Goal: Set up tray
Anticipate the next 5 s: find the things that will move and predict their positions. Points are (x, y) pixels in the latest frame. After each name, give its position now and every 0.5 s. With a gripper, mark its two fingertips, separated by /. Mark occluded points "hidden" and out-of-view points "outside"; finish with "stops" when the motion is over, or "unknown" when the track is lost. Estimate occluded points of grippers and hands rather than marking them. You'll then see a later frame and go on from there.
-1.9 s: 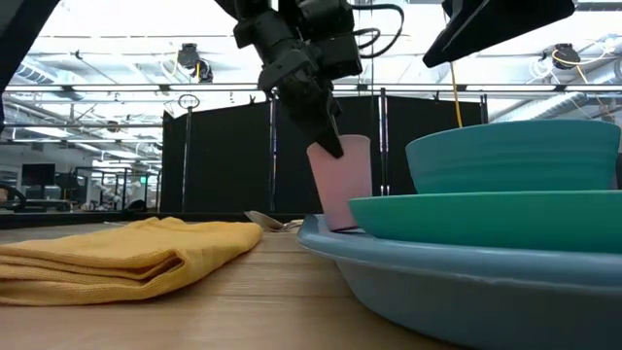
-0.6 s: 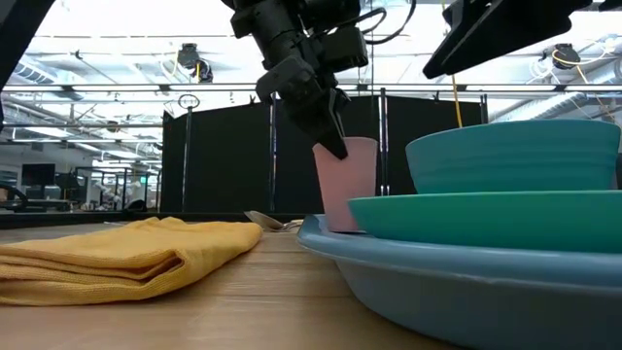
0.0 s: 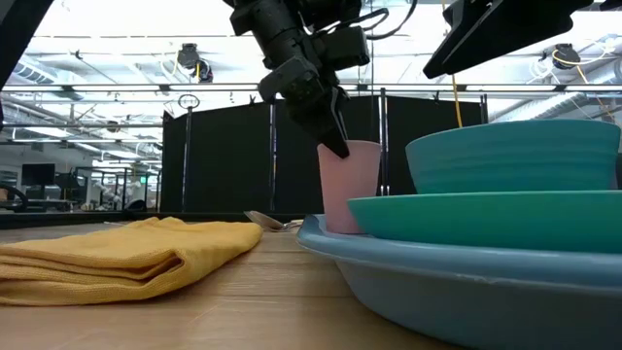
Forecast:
yellow folded cloth: (112, 261) (112, 261) (112, 261) (112, 261) (112, 261) (112, 261) (112, 260) (113, 260) (123, 261) (141, 263) (145, 261)
robot's left gripper: (349, 156)/(347, 157) (348, 154)/(347, 154) (347, 154)/(343, 156) (342, 139)/(338, 139) (301, 95)/(297, 91) (229, 119)/(213, 116) (138, 150)/(83, 139) outside (11, 323)/outside outside outside

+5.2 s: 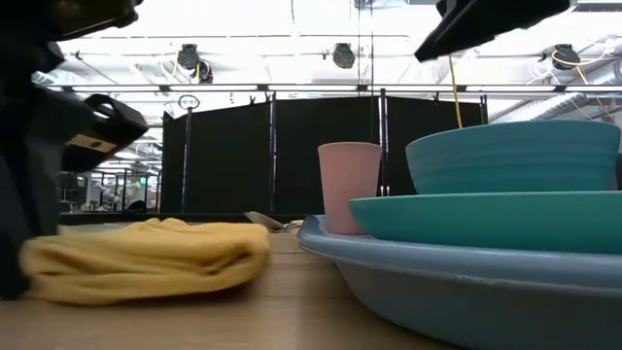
yellow folded cloth: (134, 261) (142, 233) (164, 188) (186, 152) (199, 147) (211, 139) (215, 138) (227, 139) (238, 141) (335, 175) (437, 199)
robot's left gripper: outside (73, 232)/(71, 232) (125, 152)/(124, 151) (142, 99)/(141, 98) (171, 72)/(170, 71) (178, 70)/(177, 69) (180, 65)/(179, 64) (187, 59)/(184, 55) (203, 37)/(196, 25) (205, 33)/(193, 17) (211, 33)/(200, 21)
robot's right gripper: (444, 19)/(424, 34) outside outside (349, 29)/(320, 38) (329, 19)/(301, 43) (302, 35)/(275, 56) (284, 32)/(270, 49) (279, 31)/(279, 32) (335, 34)/(335, 35) (449, 42)/(448, 42) outside

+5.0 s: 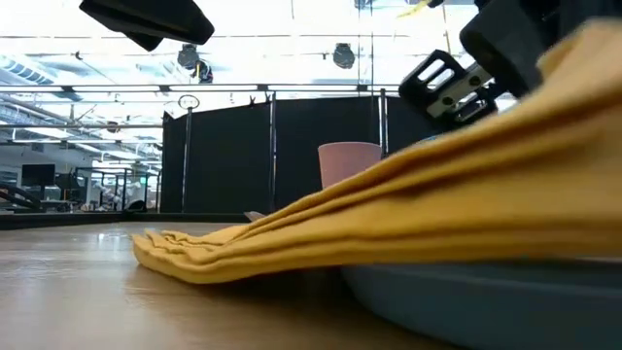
yellow folded cloth: (437, 199) (457, 206) (457, 214) (476, 199) (505, 202) (539, 204) (569, 202) (603, 202) (612, 194) (617, 175) (617, 175)
robot's left gripper: (211, 33)/(200, 21) (225, 40)/(213, 32) (230, 47)/(219, 39) (230, 47)/(219, 39) (229, 48)/(218, 40) (225, 54)/(214, 47) (222, 54)/(210, 47) (219, 54)/(206, 47) (218, 53)/(205, 46) (219, 53)/(206, 46) (268, 42)/(264, 32)

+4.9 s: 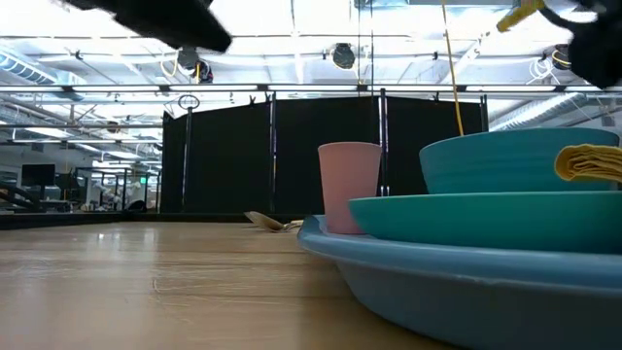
blue tray: (525, 274) (525, 274) (525, 274) (525, 274) (525, 274) (530, 273) (535, 272) (535, 272) (536, 271) (550, 267) (550, 267)
green plate: (525, 221) (525, 221) (525, 221) (525, 221) (525, 221) (529, 221) (534, 221) (534, 221) (534, 221) (545, 221) (545, 221)
teal bowl: (520, 177) (520, 177) (520, 177) (520, 177) (520, 177) (524, 177) (528, 177) (528, 177) (529, 177) (536, 179) (536, 179)
robot's left gripper: (239, 44)/(229, 35) (304, 56)/(305, 38) (334, 40)/outside (427, 56)/outside (473, 77)/outside (527, 187)/outside (555, 184)/outside (580, 159)/outside (569, 175)/outside outside outside
robot's right gripper: outside (565, 51)/(540, 97) (490, 44)/(469, 67) (459, 24)/(449, 46) (464, 11)/(450, 36) (471, 58)/(455, 72) (466, 47)/(450, 63) (469, 45)/(451, 63) (470, 31)/(450, 52) (469, 31)/(449, 51) outside

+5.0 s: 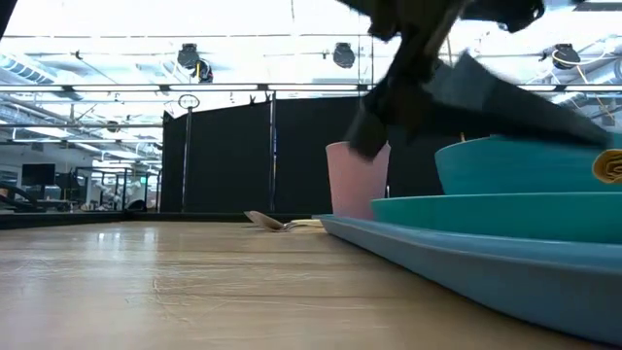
pink cup: (358, 186) (358, 186) (358, 186) (358, 186) (356, 186) (356, 186) (356, 186) (356, 186) (356, 186) (353, 185) (342, 184)
blue tray: (550, 267) (550, 267) (550, 267) (550, 267) (546, 269) (543, 270) (542, 270) (542, 270) (542, 270) (538, 273) (521, 283)
green plate: (545, 221) (545, 221) (545, 221) (545, 221) (539, 218) (534, 220) (532, 222) (532, 222) (532, 222) (530, 222) (525, 223)
robot's left gripper: outside (547, 94)/outside (551, 66)/(612, 87) outside outside outside outside outside outside outside outside

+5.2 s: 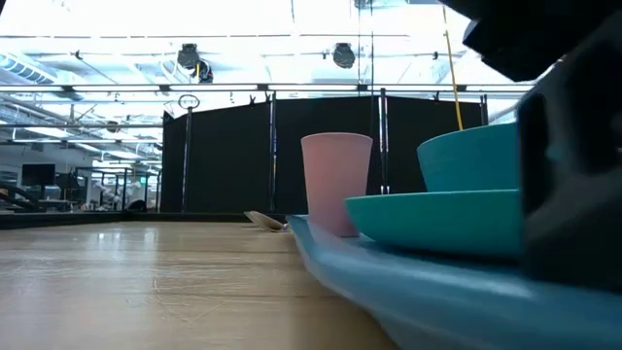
pink cup: (336, 184) (335, 187) (334, 188) (334, 186) (334, 185) (336, 184) (341, 184) (346, 184) (350, 184) (353, 184) (357, 184)
blue tray: (512, 288) (510, 293) (509, 296) (509, 294) (509, 293) (513, 290) (523, 287) (533, 283) (542, 280) (548, 278) (554, 275)
green plate: (522, 224) (521, 227) (520, 229) (520, 227) (520, 225) (523, 224) (530, 224) (538, 224) (544, 224) (548, 224) (552, 224)
teal bowl: (529, 173) (528, 176) (528, 177) (528, 175) (528, 173) (530, 172) (536, 173) (542, 173) (546, 173) stops
robot's left gripper: outside outside outside outside outside (405, 75)/(410, 74) (269, 212)/(270, 213) (312, 282)/(313, 282) (342, 280)/(343, 280) (365, 273)/(366, 273) (365, 271)/(366, 271)
robot's right gripper: outside outside/(505, 10) outside/(522, 1) outside outside outside outside outside outside outside outside

